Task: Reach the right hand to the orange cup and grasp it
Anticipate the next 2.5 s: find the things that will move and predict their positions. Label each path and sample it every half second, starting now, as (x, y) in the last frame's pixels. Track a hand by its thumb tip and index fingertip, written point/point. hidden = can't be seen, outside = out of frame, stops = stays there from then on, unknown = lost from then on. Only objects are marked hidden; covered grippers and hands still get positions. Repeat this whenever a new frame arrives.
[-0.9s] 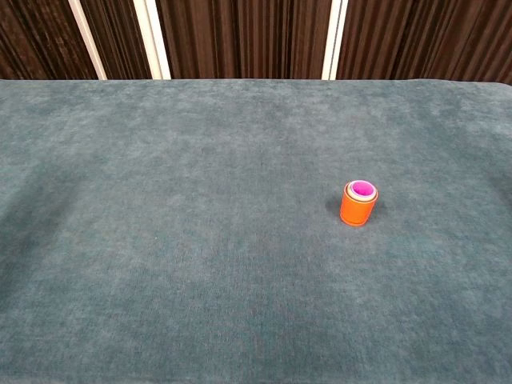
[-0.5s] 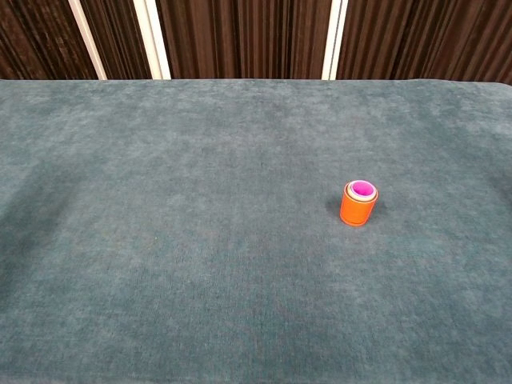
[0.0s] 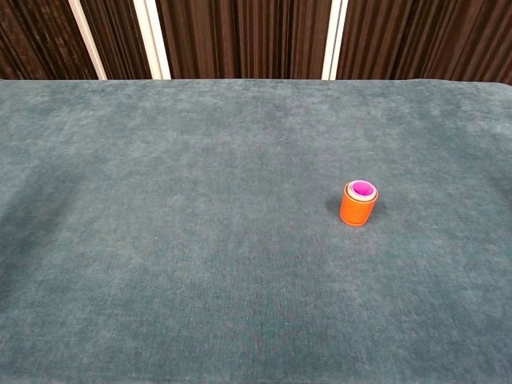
right robot hand: outside outside (510, 188)/(490, 106) (430, 217)/(392, 146) (392, 220)/(362, 163) (369, 218)/(347, 180)

